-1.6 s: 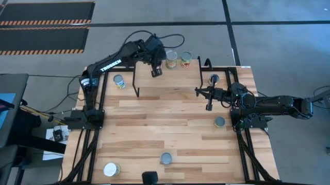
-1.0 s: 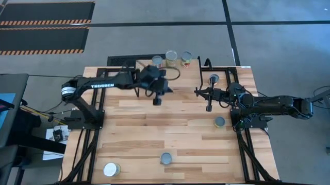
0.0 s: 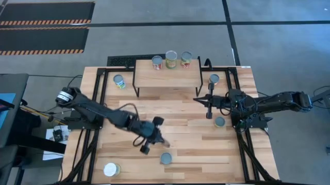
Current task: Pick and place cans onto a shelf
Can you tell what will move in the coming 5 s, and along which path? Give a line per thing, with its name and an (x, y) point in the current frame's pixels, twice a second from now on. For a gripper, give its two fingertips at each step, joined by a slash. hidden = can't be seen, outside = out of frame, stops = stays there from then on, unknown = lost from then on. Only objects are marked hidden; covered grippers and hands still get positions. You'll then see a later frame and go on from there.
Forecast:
short blue can: (166, 159) (166, 159) (166, 159) (166, 158) (165, 156) (163, 138) (153, 95) hidden hidden hidden hidden
robot's left gripper: (164, 141)/(164, 142) (160, 154)/(160, 156) (163, 161)/(162, 162) (164, 160)/(162, 163) (165, 159)/(163, 162) (165, 147)/(165, 147) (154, 90)/(154, 90) (148, 67)/(148, 67) (151, 66)/(151, 66) (151, 65)/(151, 66) (148, 64)/(149, 65)

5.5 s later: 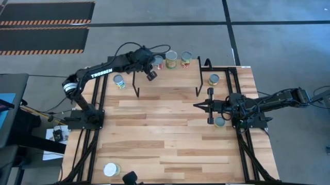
robot's left gripper: (151, 65)/(151, 65) (159, 82)/(160, 82) (152, 102)/(152, 102) (148, 105)/(148, 105) stops
robot's right gripper: (193, 105)/(193, 105) (194, 105)/(194, 105) (195, 110)/(195, 110) (208, 110)/(208, 110) (213, 86)/(213, 86) (218, 81)/(220, 81) (214, 77)/(219, 78) (211, 76)/(215, 76) (209, 80)/(213, 78) (210, 80)/(213, 79) (213, 82)/(213, 82)

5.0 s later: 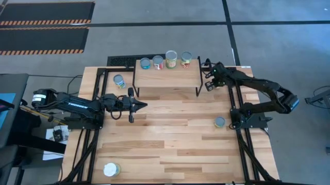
small green and orange can: (216, 81) (219, 97) (186, 106) (163, 80) (159, 77) (158, 76) stops
robot's right gripper: (213, 82)/(213, 82) (215, 96)/(215, 96) (187, 109)/(187, 109) (162, 84)/(162, 84) (158, 79)/(158, 79) (156, 78)/(156, 76) (155, 75)/(155, 73) (155, 75)/(156, 73) (156, 77)/(157, 72) (157, 78)/(157, 77) (155, 72)/(155, 72)

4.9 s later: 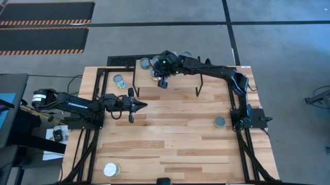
white and green labelled can: (120, 82) (120, 82) (120, 82) (120, 82) (120, 82) (120, 82) (120, 82) (120, 82) (119, 81) (119, 81) (118, 90)
robot's left gripper: (148, 104)/(148, 104) (148, 104)/(148, 104) (148, 104)/(148, 105) (149, 105)/(149, 105) (134, 94)/(134, 94) (123, 87)/(123, 87) (120, 82)/(121, 84) (120, 79)/(121, 83) (120, 77)/(121, 80) (120, 81)/(120, 81) (118, 92)/(118, 92)
robot's right gripper: (155, 74)/(155, 74) (157, 72)/(157, 71) (161, 71)/(161, 71) (178, 94)/(178, 94) (192, 103)/(192, 103) (195, 104)/(195, 104) stops

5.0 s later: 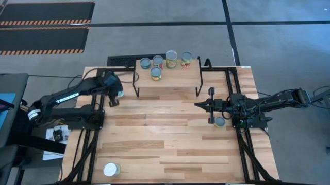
white and green labelled can: (118, 90) (128, 105) (144, 114) (161, 123) (166, 119) (166, 119) (166, 118) (169, 116) (171, 114) (175, 105) (182, 89)
robot's left gripper: (118, 92)/(118, 92) (126, 107)/(126, 107) (139, 127)/(139, 127) (160, 124)/(160, 124) (168, 118)/(168, 121) (162, 128)/(162, 128) (150, 121)/(150, 121) (148, 120)/(148, 120) (149, 119)/(149, 119) stops
robot's right gripper: (194, 104)/(194, 104) (194, 104)/(194, 104) (195, 104)/(195, 103) (195, 104)/(195, 104) (195, 108)/(195, 108) (183, 116)/(183, 116) (172, 125)/(171, 119) (168, 123)/(167, 120) (169, 120)/(169, 120) (175, 108)/(175, 107) (182, 82)/(182, 81)

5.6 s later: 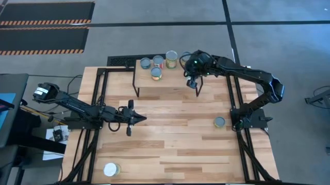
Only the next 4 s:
robot's left gripper: (147, 118)/(147, 118) (147, 118)/(147, 118) (147, 118)/(147, 118) (147, 119)/(147, 119) (147, 122)/(147, 122) (143, 133)/(143, 133) (132, 154)/(132, 155) (114, 170)/(115, 176) (113, 169)/(115, 175)
robot's right gripper: (186, 73)/(186, 73) (185, 73)/(185, 72) (184, 73)/(185, 70) (183, 73)/(183, 71) (181, 95)/(181, 95) (182, 103)/(182, 103) (182, 108)/(182, 108) (182, 113)/(182, 113) (182, 112)/(182, 112)

